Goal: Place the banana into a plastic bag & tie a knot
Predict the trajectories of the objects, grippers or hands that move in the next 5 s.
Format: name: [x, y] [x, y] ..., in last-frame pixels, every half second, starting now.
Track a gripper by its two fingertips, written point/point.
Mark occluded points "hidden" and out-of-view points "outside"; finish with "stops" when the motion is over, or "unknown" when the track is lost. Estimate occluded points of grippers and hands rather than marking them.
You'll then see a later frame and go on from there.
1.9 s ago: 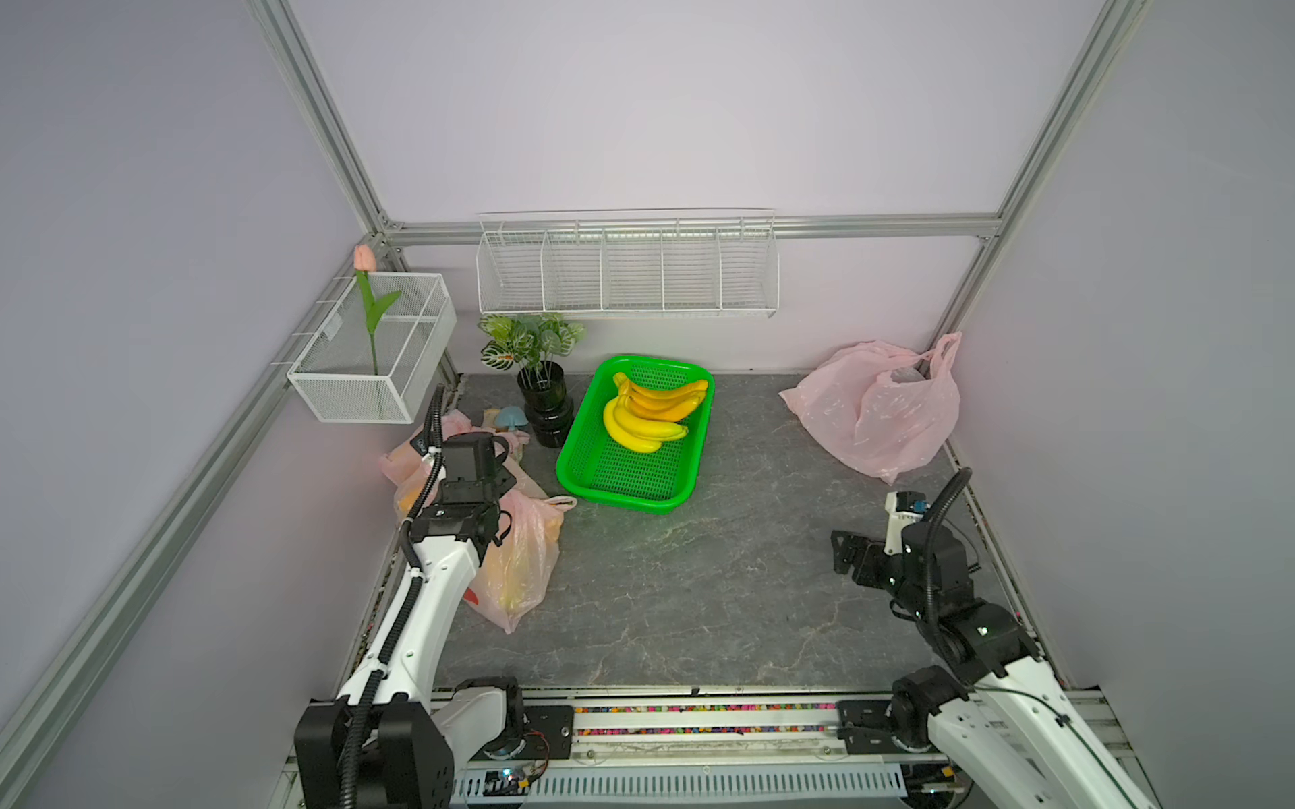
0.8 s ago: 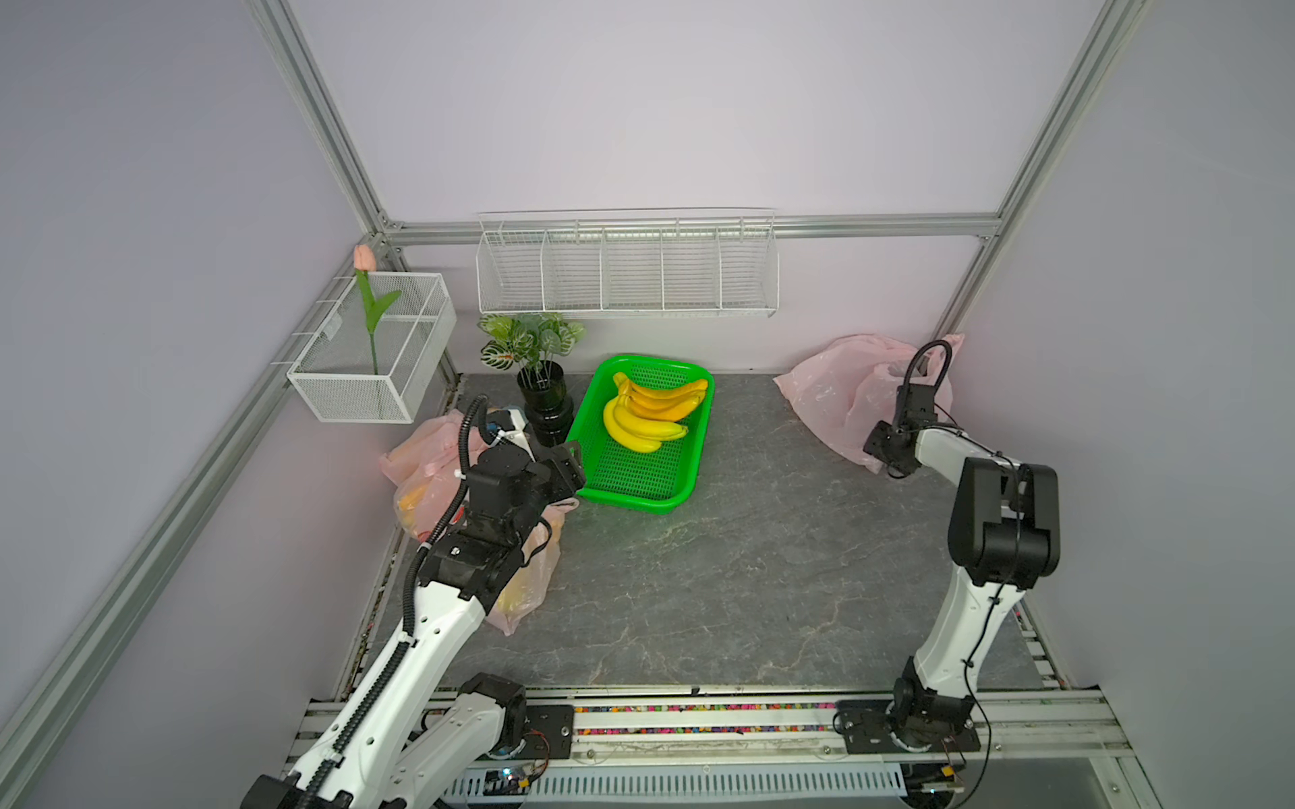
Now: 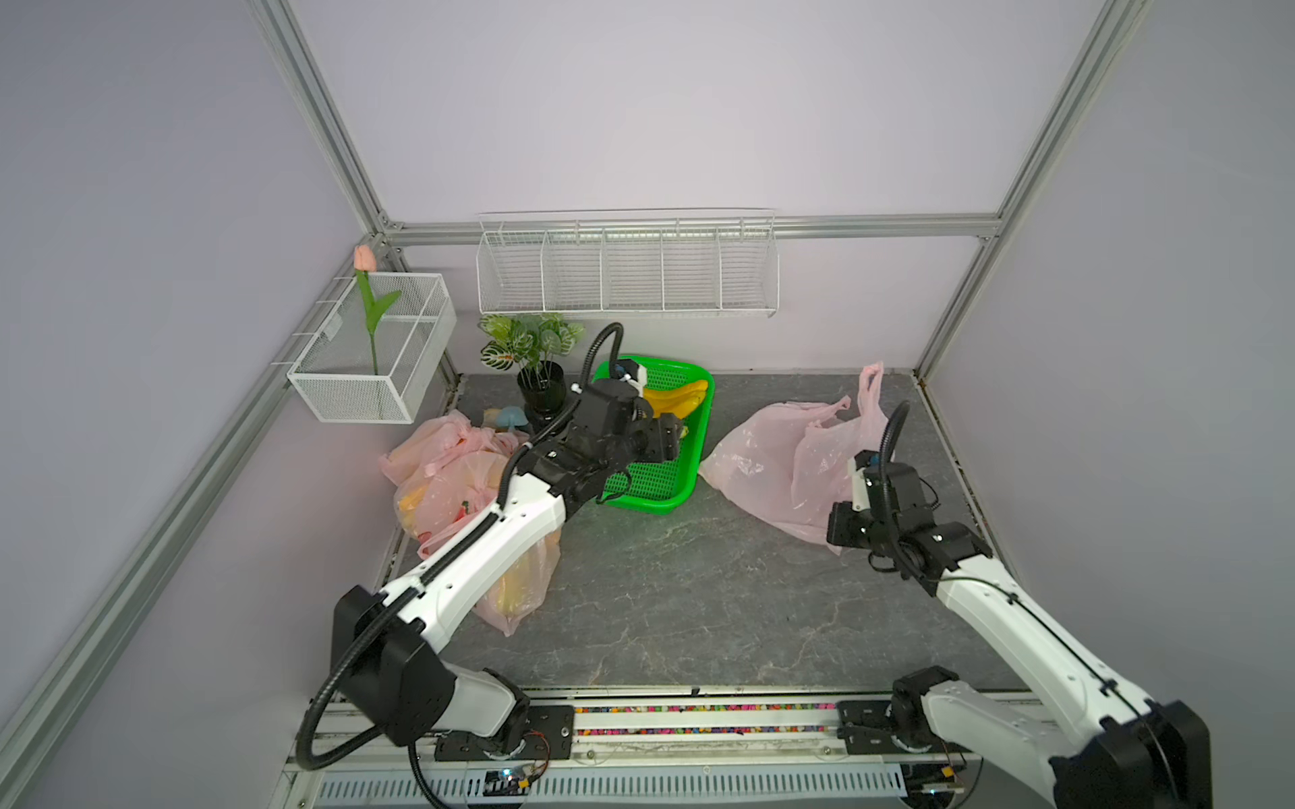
pink plastic bag: [795, 465] [813, 487] [824, 481] [830, 471] [833, 472] [827, 478] [828, 487] [835, 497] [836, 458] [832, 454] [824, 500]
robot's left gripper: [641, 425]/[681, 426] [750, 434]/[786, 446] [758, 461]/[759, 461] [770, 477]/[771, 477] [765, 481]/[766, 481] [743, 474]/[743, 474] [761, 495]/[762, 495] [768, 497]/[769, 497] [756, 500]/[786, 514] [682, 440]/[723, 450] [722, 495]/[756, 508]
robot's right gripper: [832, 514]/[834, 514] [845, 541]/[847, 542] [874, 536]/[876, 537] [887, 500]/[911, 517] [882, 491]/[919, 522] [880, 496]/[912, 530] [858, 453]/[863, 489] [856, 451]/[858, 481] [865, 410]/[865, 411] [829, 440]/[831, 440] [807, 474]/[809, 474]

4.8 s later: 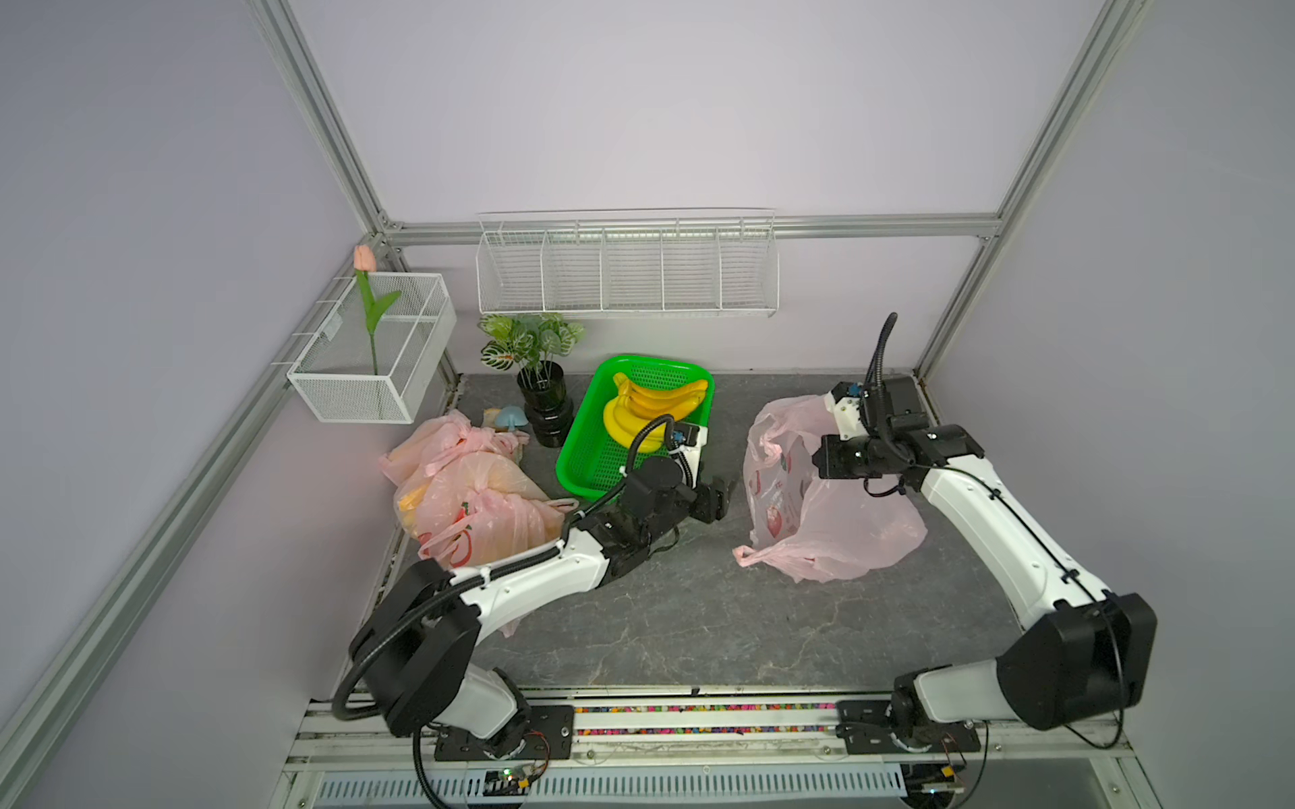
pink plastic bag: [826, 498] [823, 504] [829, 510] [847, 517] [852, 525] [848, 531] [843, 533] [840, 536] [836, 524] stops
yellow banana bunch: [639, 425] [639, 425] [639, 425] [639, 425] [640, 426] [641, 430] [641, 437] [639, 445] [647, 435] [731, 526] [749, 546]
robot's left gripper: [705, 464]/[737, 475] [741, 503]/[756, 508] [727, 487]/[736, 488] [685, 436]/[728, 446] [612, 420]/[649, 413] [615, 421]/[641, 412] [619, 431]/[643, 422] [620, 433]/[635, 427] [618, 421]/[636, 418] [712, 491]/[730, 503] [741, 504]/[758, 517]
robot's right gripper: [816, 458]/[817, 458] [802, 477]/[804, 477] [859, 463]/[860, 463] [860, 468]/[861, 469] [859, 472]/[860, 472] [852, 480]/[853, 480] [845, 479]/[846, 480] [841, 483]/[842, 484] [841, 470]/[842, 470] [831, 463]/[833, 464] [821, 463]/[822, 464]

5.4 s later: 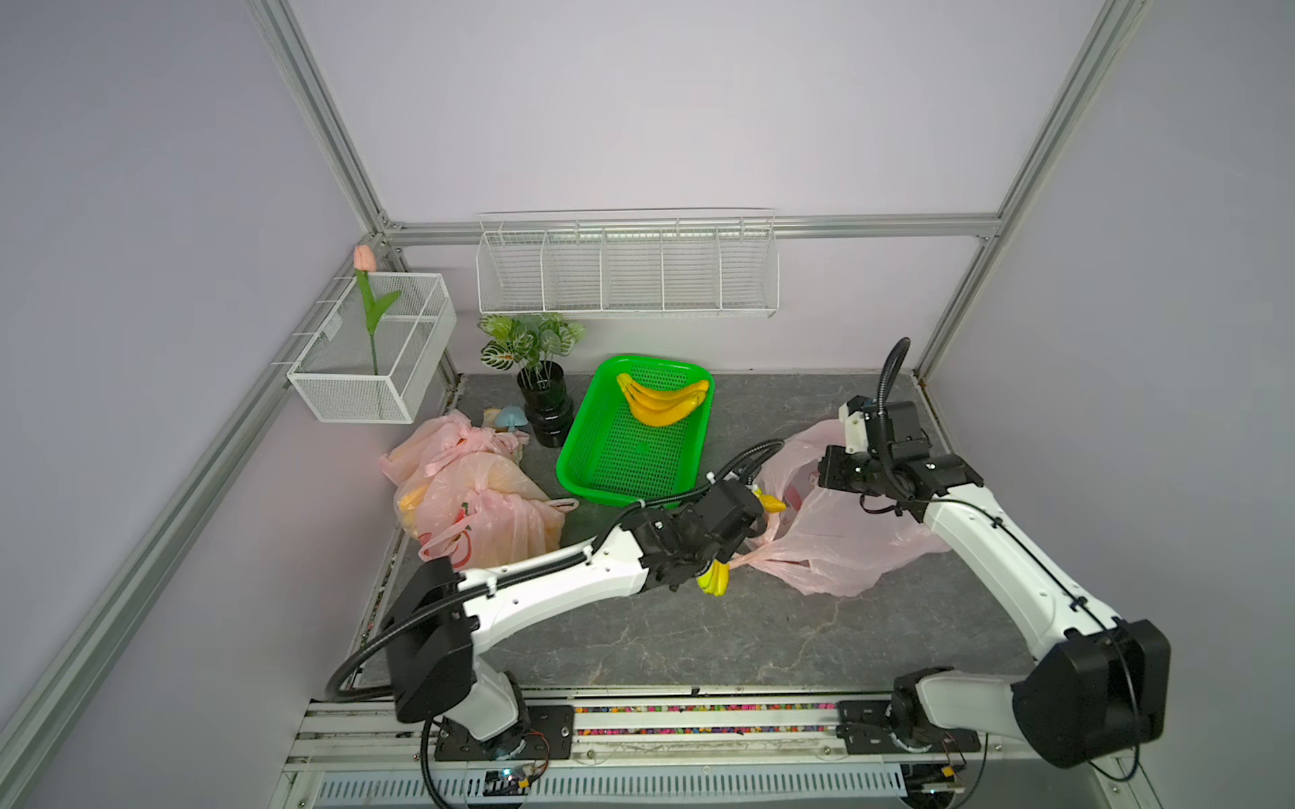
pink plastic bag: [838, 514] [834, 516] [832, 508] [827, 509] [822, 511] [815, 514] [804, 521] [811, 520] [820, 510] [822, 513] [823, 520]
yellow banana bunch: [732, 536] [763, 558] [761, 542] [748, 537] [734, 533] [724, 528] [719, 523] [724, 536] [745, 538] [755, 542] [763, 547]
robot's left gripper: [713, 501]/[730, 513] [748, 518]/[765, 533] [743, 508]/[760, 520] [714, 492]/[730, 503] [713, 488]/[729, 502] [696, 489]/[712, 501] [697, 479]/[713, 491] [718, 509]/[733, 522] [734, 507]/[751, 515] [740, 494]/[758, 500] [766, 516]/[782, 525]
robot's right gripper: [821, 464]/[823, 465] [816, 463]/[818, 464] [815, 462]/[816, 463] [808, 469]/[809, 469] [801, 459]/[802, 459] [786, 463]/[787, 463] stops

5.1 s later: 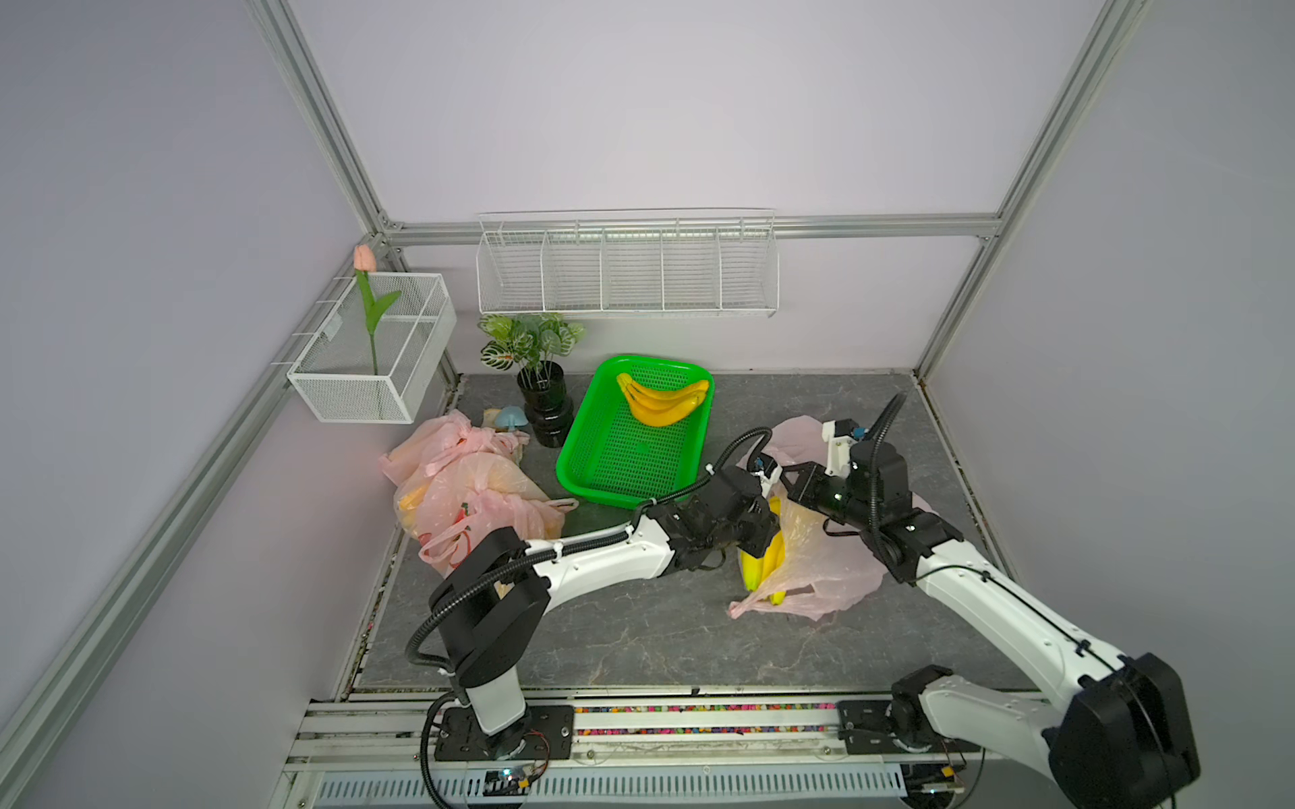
pink plastic bag: [823, 522] [833, 522] [830, 530] [830, 533] [827, 526] [817, 502] [812, 493] stops
yellow banana bunch: [765, 548] [773, 553] [779, 560] [777, 560] [777, 555] [777, 541] [772, 522] stops
robot's left gripper: [765, 515]/[781, 524] [777, 523]/[792, 531] [742, 520]/[776, 537] [730, 514]/[757, 522] [754, 523]/[755, 523] [746, 487]/[747, 487] [737, 467]/[738, 467] [664, 416]/[706, 425] [676, 394]/[708, 408] [676, 400]/[699, 413] [680, 404]/[696, 415]
robot's right gripper: [779, 467]/[780, 468] [789, 477]/[790, 477] [811, 475]/[812, 475] [808, 477]/[809, 478] [819, 480]/[820, 481] [850, 459]/[851, 460] [856, 448]/[858, 449] [845, 446]/[846, 447] stops

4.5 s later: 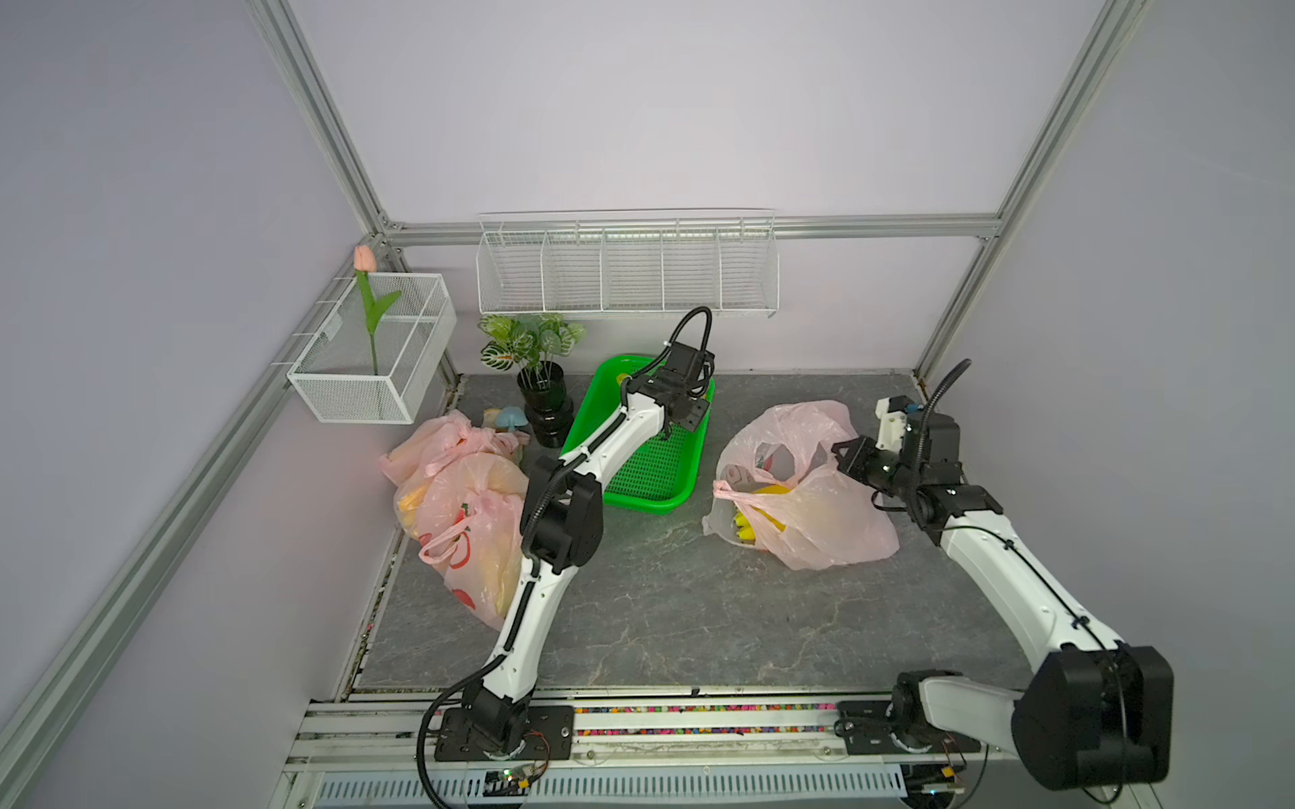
pink plastic bag: [803, 489] [803, 489] [802, 489] [801, 489] [809, 485] [826, 476] [840, 472] [849, 480] [855, 483] stops
yellow banana bunch: [769, 514] [769, 514] [769, 514] [769, 514] [769, 514] hidden hidden hidden hidden [828, 498] [821, 502]
orange-yellow banana bunch: [662, 400] [656, 402] [664, 399] [708, 419] [755, 449] [778, 452] [798, 458] [806, 470] [818, 471] [828, 493] [824, 518]
robot's left gripper: [677, 400]/[699, 414] [680, 402]/[695, 412] [671, 396]/[684, 403] [712, 427]/[727, 435] [761, 484]/[774, 495] [787, 483]/[800, 492] [799, 468]/[812, 477] [797, 480]/[821, 496] [808, 494]/[827, 507] [820, 499]/[831, 506] [784, 482]/[807, 500]
robot's right gripper: [836, 445]/[837, 445] [836, 445]/[837, 445] [834, 446]/[835, 446] [826, 451]/[827, 451] [822, 444]/[823, 444] [815, 438]/[816, 438] [808, 426]/[809, 426] [817, 440]/[818, 441] [846, 449]/[846, 449] [851, 445]/[852, 445] [857, 485]/[858, 486]

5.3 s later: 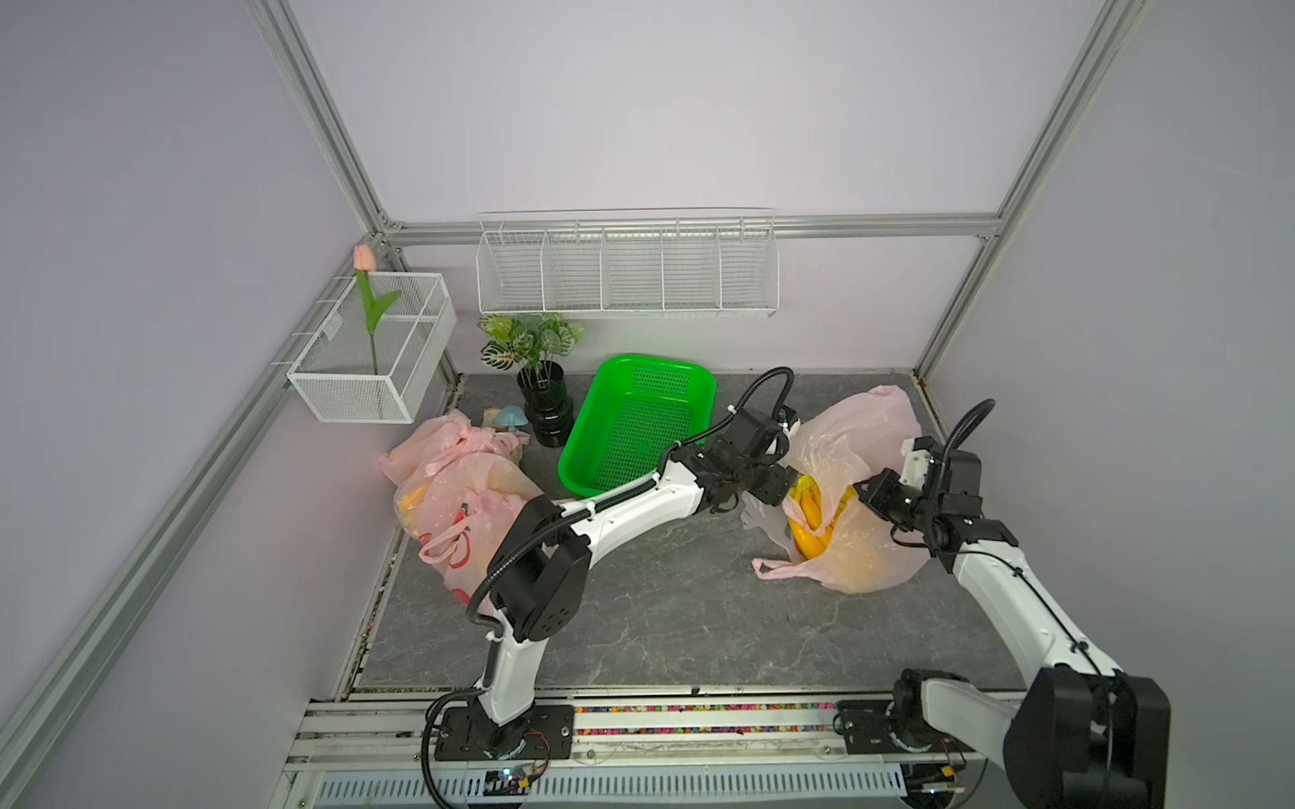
pink plastic bag: [850, 493] [848, 493] [828, 468] [823, 460] [823, 459] [820, 461] [827, 465] [826, 465] [830, 466] [823, 471] [813, 475]
orange-yellow banana bunch: [819, 526] [819, 524] [833, 510] [837, 513] [833, 517] [839, 518] [850, 518] [852, 521] [853, 523] [841, 524] [824, 526]
robot's left gripper: [765, 460]/[795, 481] [775, 470]/[787, 478] [769, 485]/[769, 485] [782, 477]/[782, 477] [787, 479]/[787, 479] [767, 490]/[785, 500] [773, 438]/[804, 493] [853, 456]/[863, 520] [864, 495]/[865, 505] [848, 495]/[848, 496] [787, 446]/[788, 447]
robot's right gripper: [858, 482]/[859, 482] [856, 478]/[857, 479] [837, 415]/[839, 417] [844, 449]/[875, 460] [829, 503]/[846, 508] [851, 474]/[852, 474] [858, 489]/[859, 489] [854, 496]/[856, 496] [846, 494]/[847, 494] [854, 484]/[855, 484] [859, 492]/[894, 501]

